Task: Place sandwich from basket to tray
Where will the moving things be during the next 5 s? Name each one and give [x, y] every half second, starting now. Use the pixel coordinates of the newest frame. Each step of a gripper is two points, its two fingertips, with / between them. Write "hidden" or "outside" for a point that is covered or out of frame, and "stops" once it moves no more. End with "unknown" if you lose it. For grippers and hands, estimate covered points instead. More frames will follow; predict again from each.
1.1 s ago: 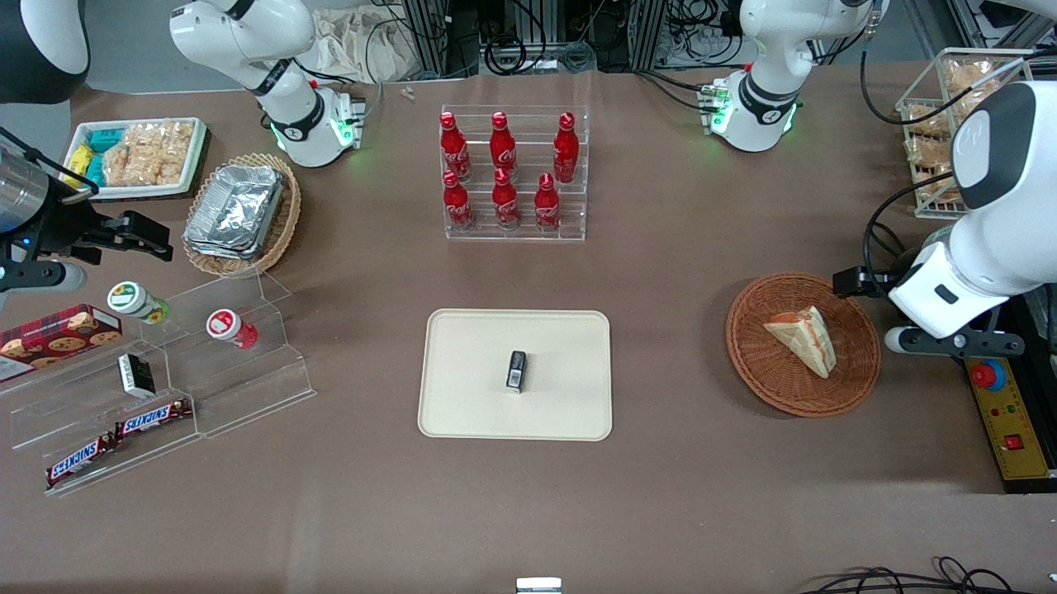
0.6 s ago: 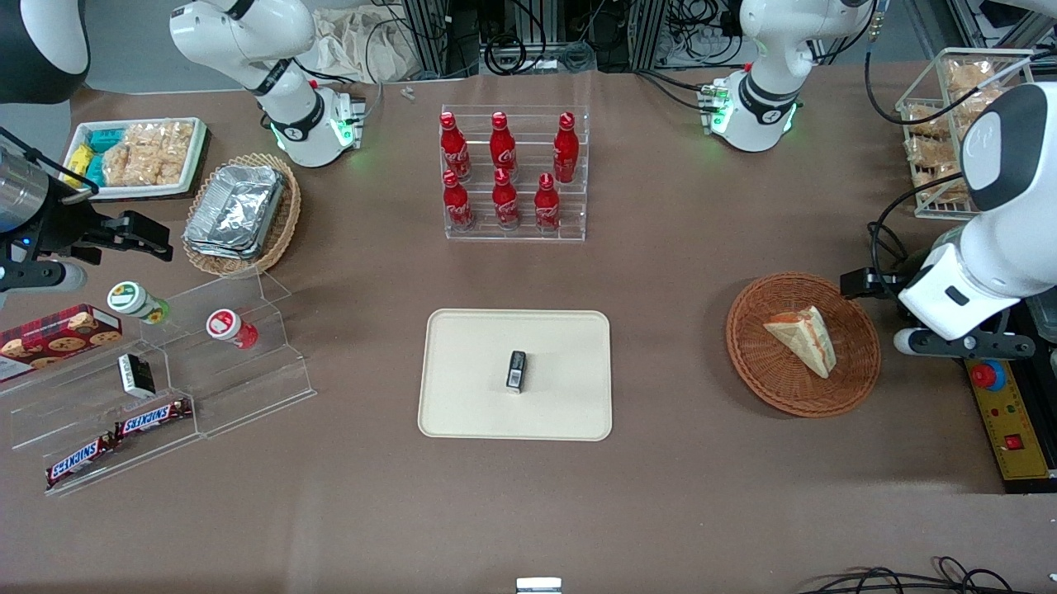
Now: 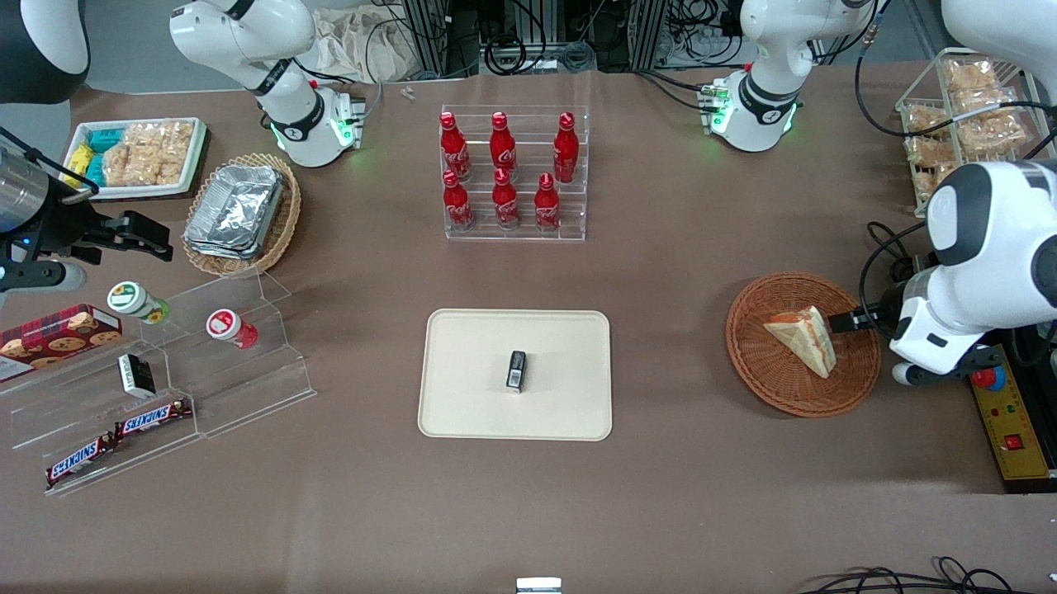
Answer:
triangular sandwich: [804, 338] [804, 338] [804, 338] [804, 338] [804, 338] [808, 333] [819, 320] [704, 322] [623, 367] [584, 381] [580, 383]
gripper: [837, 328]/[889, 314] [824, 346]/[860, 318] [815, 347]/[843, 315] [804, 349]/[830, 317] [800, 349]/[818, 325] [808, 336]/[817, 324] [821, 313]/[831, 307] [700, 313]/[712, 310] [614, 360]/[624, 358] [585, 374]/[594, 373] [572, 380]/[598, 378]

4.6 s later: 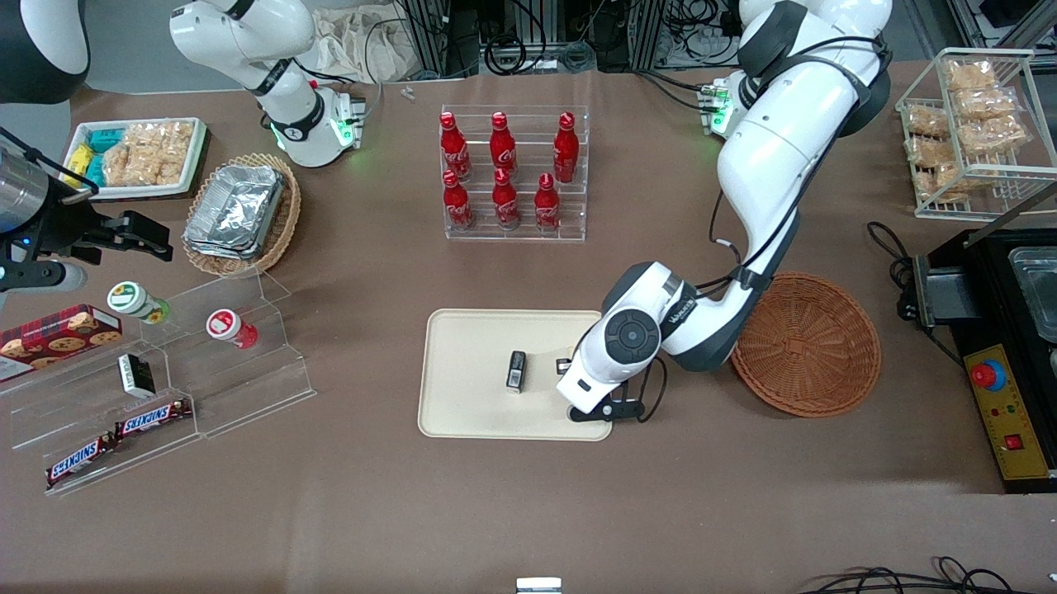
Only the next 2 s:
gripper: [582, 376]/[590, 376] [570, 380]/[606, 378] [640, 364]/[694, 358] [770, 298]/[831, 298] [841, 278]/[904, 279]

